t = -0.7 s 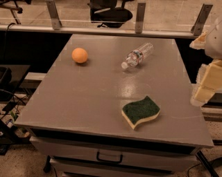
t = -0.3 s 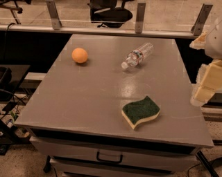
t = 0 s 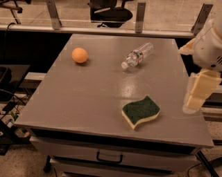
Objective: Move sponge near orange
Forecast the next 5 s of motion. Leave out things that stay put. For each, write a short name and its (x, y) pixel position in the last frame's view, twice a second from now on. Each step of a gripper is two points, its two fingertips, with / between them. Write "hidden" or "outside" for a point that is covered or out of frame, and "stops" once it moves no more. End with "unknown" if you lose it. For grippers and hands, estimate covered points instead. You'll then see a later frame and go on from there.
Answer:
green and yellow sponge: (141, 112) (141, 112) (141, 112) (141, 112) (140, 113) (130, 104) (109, 95) (85, 85) (79, 76) (82, 69) (90, 66)
robot gripper: (188, 111)/(179, 52) (173, 125)/(157, 68) (164, 131)/(144, 78) (157, 130)/(138, 87) (147, 123)/(138, 100) (137, 112)/(129, 91) (116, 102)/(110, 83) (90, 93)/(86, 75) (82, 84)/(78, 67) (84, 76)/(79, 61) (92, 72)/(89, 57)

